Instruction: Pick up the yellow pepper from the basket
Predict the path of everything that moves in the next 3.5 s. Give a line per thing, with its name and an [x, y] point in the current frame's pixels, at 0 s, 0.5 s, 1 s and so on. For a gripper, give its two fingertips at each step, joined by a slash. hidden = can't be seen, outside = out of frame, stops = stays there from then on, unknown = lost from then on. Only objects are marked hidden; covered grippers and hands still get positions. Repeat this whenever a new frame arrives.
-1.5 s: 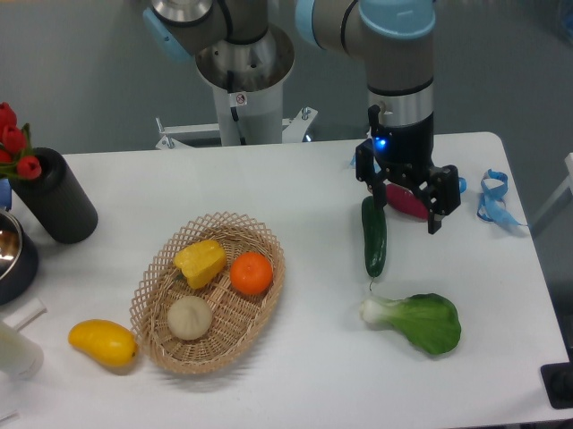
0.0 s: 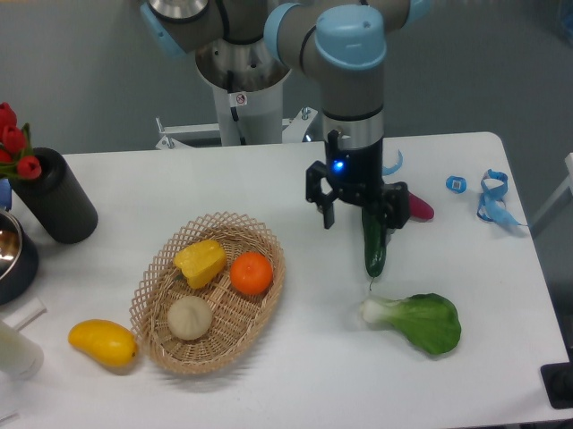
gripper: [397, 239]/[343, 223] [345, 253]/[293, 236] [270, 287]/[227, 260] [238, 288]/[207, 255] [226, 274]/[197, 240] [224, 273]/[196, 240] [224, 273]/[197, 240] [220, 279]/[197, 250]

